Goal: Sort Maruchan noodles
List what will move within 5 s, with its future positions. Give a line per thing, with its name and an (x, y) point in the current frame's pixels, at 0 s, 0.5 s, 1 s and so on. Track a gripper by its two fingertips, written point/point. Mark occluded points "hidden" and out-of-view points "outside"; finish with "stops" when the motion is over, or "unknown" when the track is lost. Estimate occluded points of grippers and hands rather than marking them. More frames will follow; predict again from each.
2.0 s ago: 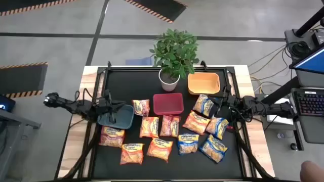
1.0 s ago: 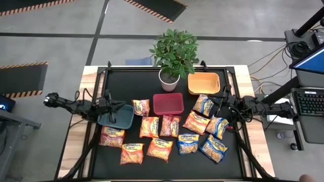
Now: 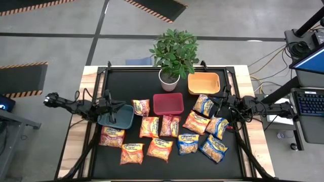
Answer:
right gripper: (208, 98)/(209, 96) (208, 98)/(209, 96) (208, 98)/(209, 96) (208, 98)/(209, 96) (208, 98)/(209, 96) (208, 98)/(209, 96) (208, 98)/(209, 96) (208, 98)/(209, 96) (208, 98)/(209, 96) (209, 97)/(210, 94) (211, 93)/(212, 90)

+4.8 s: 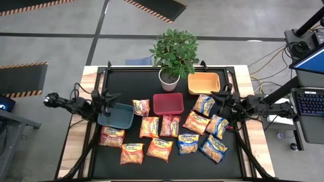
pink ramen packet: (141, 107) (141, 107) (141, 107) (141, 107) (141, 107) (141, 107) (141, 107) (142, 107) (143, 105) (145, 102) (132, 103)
left gripper: (120, 95)/(120, 94) (129, 100)/(129, 98) (138, 105)/(138, 103) (141, 110)/(141, 105) (140, 114)/(141, 104) (140, 116)/(141, 103) (141, 115)/(142, 104) (141, 113)/(142, 107) (142, 110)/(143, 106) (143, 106)/(144, 102) (131, 106)/(132, 102)
right gripper: (210, 95)/(211, 92) (213, 91)/(214, 88) (217, 87)/(218, 84) (217, 86)/(218, 83) (216, 87)/(217, 84) stops

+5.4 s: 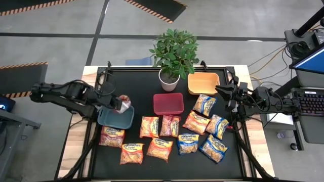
pink ramen packet: (123, 104) (124, 112) (124, 116) (124, 117) stops
left gripper: (121, 105)/(122, 101) (125, 113)/(126, 110) (125, 117)/(126, 114) (124, 119)/(127, 113) (124, 121)/(128, 113) (126, 123)/(131, 114) (136, 130)/(141, 120) (139, 130)/(144, 120) stops
right gripper: (215, 88)/(216, 85) (214, 89)/(215, 86) (214, 89)/(215, 86) (214, 89)/(215, 86) (214, 89)/(215, 86) (214, 89)/(215, 86) (213, 91)/(214, 88) (205, 101)/(206, 98) (197, 113)/(197, 110) (191, 124)/(190, 120) (193, 126)/(191, 119)

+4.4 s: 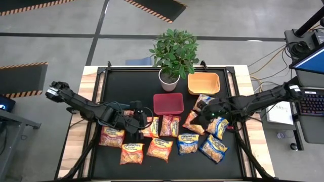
orange ramen packet: (196, 123) (196, 123) (196, 123) (196, 123) (195, 123) (195, 123) (195, 123) (195, 122) (194, 122) (191, 122) (189, 122)
right gripper: (190, 123)/(190, 120) (192, 125)/(191, 119) (195, 127)/(192, 118) (197, 128)/(194, 117) (198, 129)/(194, 116) (200, 129)/(196, 117) (200, 128)/(197, 118) (197, 125)/(197, 120) (195, 123)/(195, 120) (191, 120)/(191, 117) (187, 117)/(188, 115)

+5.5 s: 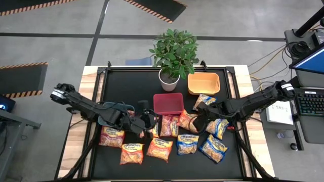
orange ramen packet: (189, 122) (189, 121) (189, 121) (189, 121) (187, 121) (185, 122) (184, 122) (184, 123) (182, 118) (179, 111) (177, 105)
left gripper: (150, 132)/(154, 121) (160, 133)/(163, 122) (168, 134)/(171, 122) (169, 134)/(172, 122) (169, 133)/(172, 121) (168, 133)/(171, 121) (168, 132)/(171, 121) (167, 132)/(170, 121) (163, 131)/(165, 120) (158, 128)/(158, 120) (153, 123)/(152, 118)
right gripper: (193, 123)/(193, 119) (198, 122)/(198, 116) (196, 122)/(198, 116) (194, 120)/(197, 115) (192, 120)/(195, 114) (188, 123)/(191, 116) (186, 123)/(189, 117) (186, 121)/(188, 118) (185, 117)/(186, 115) (183, 111)/(184, 109) (181, 105)/(181, 103)

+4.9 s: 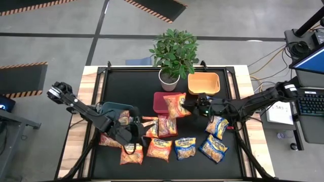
left gripper: (154, 125)/(153, 120) (148, 115)/(146, 111) (141, 105)/(140, 101) (139, 101)/(137, 98) (139, 101)/(137, 98) (139, 101)/(137, 98) (139, 101)/(137, 98) (139, 101)/(137, 98) (139, 101)/(137, 98) (139, 101)/(137, 98) (149, 117)/(149, 113)
right gripper: (181, 106)/(182, 104) (179, 103)/(179, 101) (177, 101)/(177, 99) (176, 102)/(177, 99) (177, 104)/(177, 102) (177, 105)/(177, 101) (176, 106)/(177, 100) (174, 106)/(175, 97) (171, 107)/(173, 96) (171, 110)/(172, 99) (182, 119)/(183, 109)

